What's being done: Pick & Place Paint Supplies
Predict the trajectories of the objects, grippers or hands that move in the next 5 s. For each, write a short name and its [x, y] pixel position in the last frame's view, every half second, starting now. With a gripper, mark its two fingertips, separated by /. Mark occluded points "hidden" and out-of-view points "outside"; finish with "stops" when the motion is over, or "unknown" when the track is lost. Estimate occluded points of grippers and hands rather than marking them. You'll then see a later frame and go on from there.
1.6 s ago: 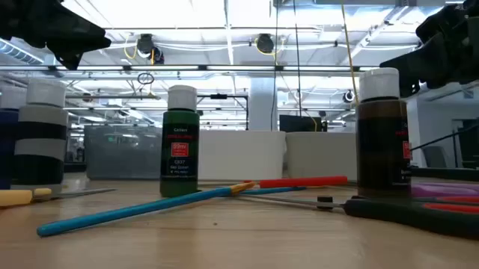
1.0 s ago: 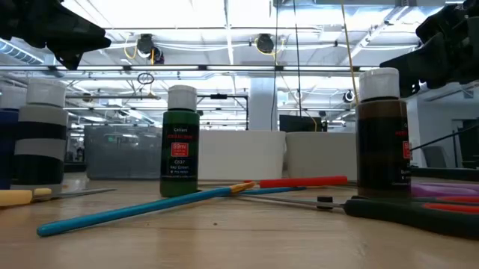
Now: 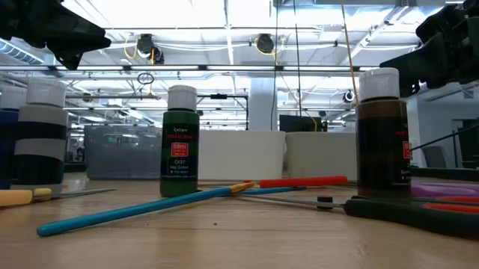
robot's right gripper: [382, 76]/[372, 85] [382, 76]/[372, 85] [382, 76]/[372, 85] [382, 76]/[372, 85] [382, 76]/[372, 85] [382, 76]/[372, 85] [382, 76]/[372, 85] [381, 64]/[371, 76] [376, 67]/[367, 86] [397, 142]/[383, 150] [434, 215]/[422, 206]

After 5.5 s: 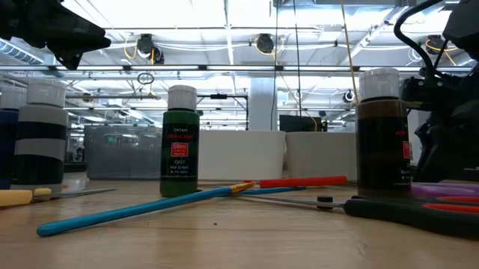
blue paintbrush with gold ferrule: hidden hidden [370, 173] [365, 143] [352, 65] [321, 18] [314, 21] hidden hidden [274, 10] [269, 15]
robot's left gripper: [111, 40]/[105, 31] [111, 40]/[105, 31] [111, 40]/[105, 31] [111, 40]/[105, 31] [111, 40]/[105, 31] [111, 40]/[105, 31] [111, 40]/[105, 31] [111, 40]/[105, 31] [111, 40]/[105, 31] [117, 4]/outside [142, 25]/[142, 13]
robot's right gripper: [450, 221]/[445, 217] [452, 222]/[452, 222] [437, 183]/[437, 183] [423, 144]/[423, 144] [409, 71]/[409, 71] [381, 40]/[381, 40] [373, 44]/[373, 44] outside [352, 16]/[352, 16] [311, 46]/[311, 46] [307, 50]/[307, 50]

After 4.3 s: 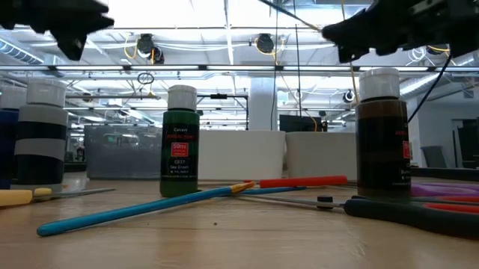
blue paintbrush with gold ferrule: [276, 7] [271, 13] [265, 18] [260, 24] [260, 23] hidden hidden [143, 137] hidden hidden hidden
robot's left gripper: [114, 18]/[108, 6] [127, 23]/[126, 13] [179, 23]/outside [225, 15]/outside [228, 8]/[228, 0] [216, 10]/[216, 10] [143, 64]/[143, 64] [134, 114]/[136, 114] [130, 124]/[144, 125] [148, 122]/[164, 117] [151, 121]/[168, 114]
robot's right gripper: [321, 40]/[321, 40] [308, 47]/[308, 47] [307, 51]/[307, 51] [308, 53]/[308, 53] [308, 53]/[308, 53] [309, 54]/[307, 56] [330, 43]/[322, 56] [328, 46]/[321, 57] [330, 53]/[323, 64] [352, 94]/[343, 96] [444, 176]/[425, 171]

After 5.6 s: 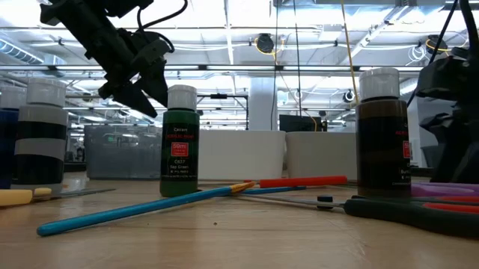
blue paintbrush with gold ferrule: hidden hidden [376, 183] [361, 136] [327, 49] [315, 39] [309, 33] [314, 32] [319, 31] stops
blue fine-tipped paintbrush: [234, 193] [230, 193] [207, 195] stops
robot's left gripper: [158, 116]/[174, 109] [158, 116]/[174, 109] [159, 116]/[174, 108] [166, 111]/[181, 102] [171, 107]/[186, 97] [171, 107]/[186, 97] [171, 107]/[186, 97] [179, 99]/[193, 88] [180, 98]/[194, 87] [181, 97]/[195, 86] [198, 81]/[207, 62]
robot's right gripper: [458, 217]/[442, 208] [462, 225]/[461, 225] [438, 200]/[438, 200] [407, 145]/[407, 145] [372, 79]/[372, 79] [349, 68]/[349, 68] stops

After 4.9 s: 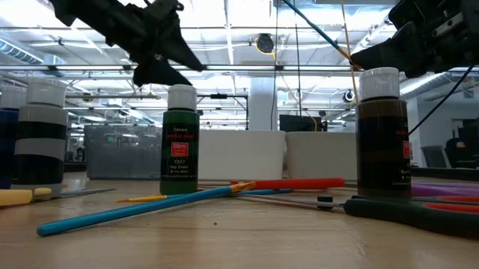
blue paintbrush with gold ferrule: [318, 31] [317, 31] [317, 31] [316, 33] [310, 54] [299, 72] [294, 77] [294, 77] [295, 77] [295, 77] [270, 67]
robot's left gripper: [194, 86]/[204, 68] [199, 77]/[206, 57] [199, 77]/[206, 57] [211, 46]/[212, 18] [242, 35]/[246, 6] [257, 49]/[264, 23] [261, 64]/[268, 39] [261, 63]/[265, 48] [262, 58]/[263, 56] [262, 58]/[263, 57] [242, 45]/[242, 44]
robot's right gripper: [349, 66]/[349, 66] [350, 67]/[350, 67] [350, 67]/[350, 67] [350, 69]/[350, 69] [347, 90]/[347, 90] [335, 103]/[335, 103] [333, 108]/[333, 108] [333, 108]/[333, 108] [333, 108]/[333, 108] [331, 104]/[330, 106] [360, 79]/[348, 92]

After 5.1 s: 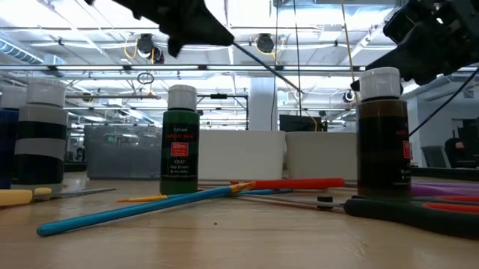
blue paintbrush with gold ferrule: [263, 65] [212, 79] [164, 97] [138, 120] [132, 138] hidden hidden hidden hidden hidden hidden
robot's left gripper: [232, 42]/[233, 41] [191, 62]/[192, 62] [147, 79]/[147, 79] [128, 101]/[130, 101] [124, 115]/[130, 115] [121, 113]/[140, 114] [147, 105]/[165, 102] [163, 98]/[181, 92] [187, 84]/[202, 72] [196, 76]/[210, 61] [206, 74]/[215, 57]
robot's right gripper: [365, 76]/[352, 91] [369, 68]/[357, 83] [370, 71]/[358, 85] stops

